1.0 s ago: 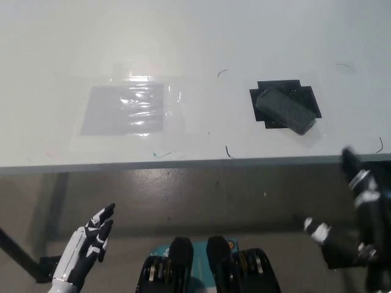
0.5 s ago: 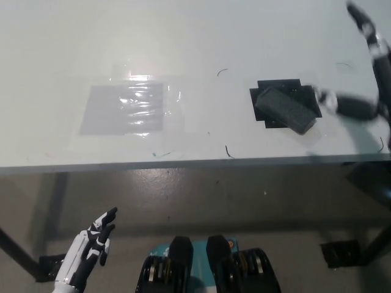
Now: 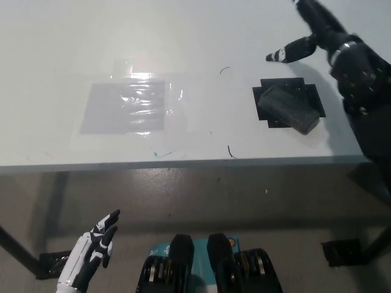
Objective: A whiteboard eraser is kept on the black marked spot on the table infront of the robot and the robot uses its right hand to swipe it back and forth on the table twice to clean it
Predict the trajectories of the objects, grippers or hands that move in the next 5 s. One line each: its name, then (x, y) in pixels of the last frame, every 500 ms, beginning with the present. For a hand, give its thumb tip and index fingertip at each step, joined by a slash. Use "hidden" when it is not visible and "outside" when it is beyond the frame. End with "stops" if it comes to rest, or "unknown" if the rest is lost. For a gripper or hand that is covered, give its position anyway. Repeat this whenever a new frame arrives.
dark gray whiteboard eraser: (287, 110) (287, 110) (287, 110) (287, 110) (287, 110) (293, 91) (302, 70) (276, 80) (216, 99) (142, 114) (214, 97)
left robot hand: (116, 227)/(119, 211) (117, 236)/(124, 209) (122, 238)/(125, 209) (124, 239)/(126, 209) (124, 238)/(126, 208) (126, 238)/(126, 208) (128, 234)/(126, 204) (129, 234)/(127, 203) (126, 234)/(123, 203) (119, 232)/(117, 202) (121, 232)/(118, 203)
right robot hand: (266, 58)/(290, 0) (294, 86)/(296, 42) (287, 92)/(286, 50) (286, 108)/(283, 67) (299, 126)/(300, 88) (296, 110)/(309, 82) (303, 95)/(321, 63) (277, 106)/(294, 68) (220, 122)/(231, 83) (153, 138)/(160, 97) (222, 121)/(230, 80)

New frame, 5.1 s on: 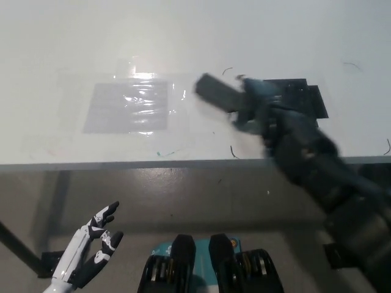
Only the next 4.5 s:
dark gray whiteboard eraser: (224, 95) (363, 92) (384, 96) (324, 87) (256, 87) (297, 89) (292, 83) (287, 80) stops
left robot hand: (121, 233)/(118, 203) (126, 235)/(122, 206) (130, 240)/(126, 211) (131, 240)/(127, 210) (129, 240)/(126, 210) (129, 240)/(126, 210) (130, 238)/(126, 208) (130, 238)/(126, 208) (131, 238)/(128, 210) (131, 238)/(129, 211)
right robot hand: (231, 119)/(239, 78) (368, 120)/(382, 82) outside (332, 115)/(347, 82) (268, 119)/(280, 83) (309, 119)/(321, 84) (287, 112)/(301, 69) (279, 82)/(299, 30) (286, 120)/(314, 51) (273, 234)/(291, 154)

